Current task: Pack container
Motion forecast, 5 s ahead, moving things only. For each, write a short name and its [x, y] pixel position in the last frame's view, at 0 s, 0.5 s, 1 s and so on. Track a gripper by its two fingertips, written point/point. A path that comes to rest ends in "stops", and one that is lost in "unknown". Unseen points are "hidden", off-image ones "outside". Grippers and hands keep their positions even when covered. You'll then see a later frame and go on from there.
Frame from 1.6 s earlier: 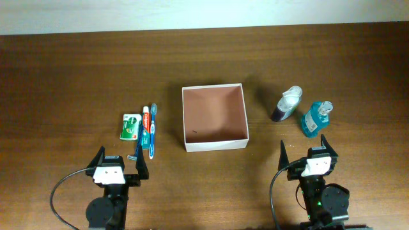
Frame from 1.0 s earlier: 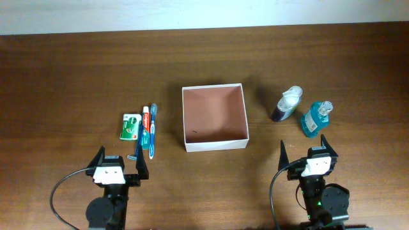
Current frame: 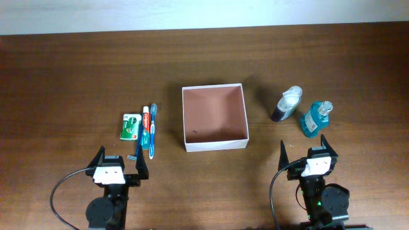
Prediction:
robot's right gripper: [283, 141]/[318, 137] [283, 141]/[318, 137] [283, 141]/[318, 137] [283, 141]/[318, 137] [283, 141]/[318, 137] [283, 141]/[318, 137] [283, 141]/[318, 137] [283, 141]/[318, 137] [283, 141]/[317, 137] [301, 127]/[340, 125] [320, 93]/[366, 94]

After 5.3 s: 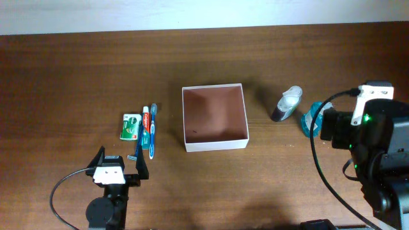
teal mouthwash bottle: [316, 119] [316, 119] [316, 119] [316, 119] [316, 119] [316, 119] [316, 119] [318, 122] [316, 117] [294, 110] [243, 99]
robot's right gripper: [332, 111]/[380, 113] [325, 105]/[364, 108] [320, 107]/[347, 108] [317, 108]/[338, 108] [309, 106]/[325, 106] [314, 109]/[327, 108] [319, 109]/[323, 109] [321, 113]/[324, 113] [327, 107]/[331, 108] [300, 101]/[304, 101] [246, 93]/[251, 93]

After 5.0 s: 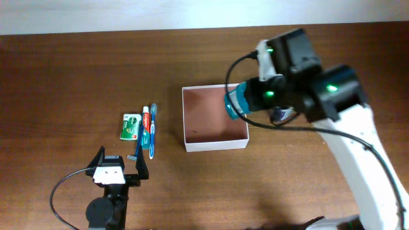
teal mouthwash bottle: [243, 99] [238, 91] [236, 92] [235, 92] [235, 90] [234, 91] [233, 91] [232, 92] hidden [232, 92] [232, 92]
robot's right gripper: [246, 93]/[251, 93] [237, 83]/[241, 82] [227, 85]/[231, 84] [232, 85]/[235, 84] [230, 83]/[234, 82] [230, 85]/[234, 84] [230, 87]/[233, 86] [226, 87]/[239, 84] [232, 100]/[249, 95] [241, 117]/[256, 111] [251, 113]/[251, 113]

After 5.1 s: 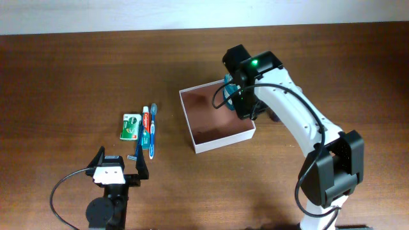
robot's right gripper: [253, 112]/[253, 112] [254, 112]/[254, 112] [256, 112]/[256, 112] [259, 115]/[259, 115] [256, 115]/[256, 115] [263, 119]/[263, 119] [259, 122]/[259, 122] [259, 128]/[259, 128] [256, 128]/[256, 128] [254, 132]/[254, 132] [251, 133]/[251, 133]

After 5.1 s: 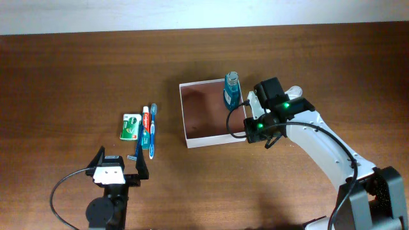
robot's right gripper: [251, 134]/[251, 134] [247, 135]/[248, 135] [273, 98]/[291, 95] [299, 88]/[332, 96] [293, 83]/[321, 93] [285, 83]/[309, 94] [285, 87]/[304, 97] [277, 90]/[296, 98] [279, 96]/[296, 102] [282, 101]/[300, 107] [277, 99]/[295, 105]

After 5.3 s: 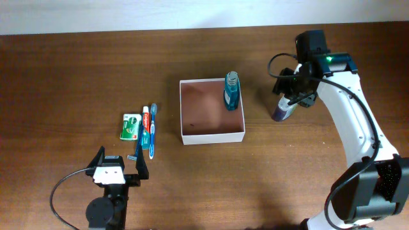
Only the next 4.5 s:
clear pump bottle with purple liquid: [286, 105] [287, 104] [287, 103] [288, 102] [287, 102] [287, 101] [290, 101] stops
robot's right gripper: [277, 90]/[294, 98] [284, 87]/[300, 95] [281, 90]/[300, 99] [276, 84]/[294, 93] [280, 85]/[299, 89] [279, 86]/[297, 91] [291, 87]/[305, 92] [293, 89]/[300, 91] [295, 86]/[302, 88] [292, 84]/[301, 85]

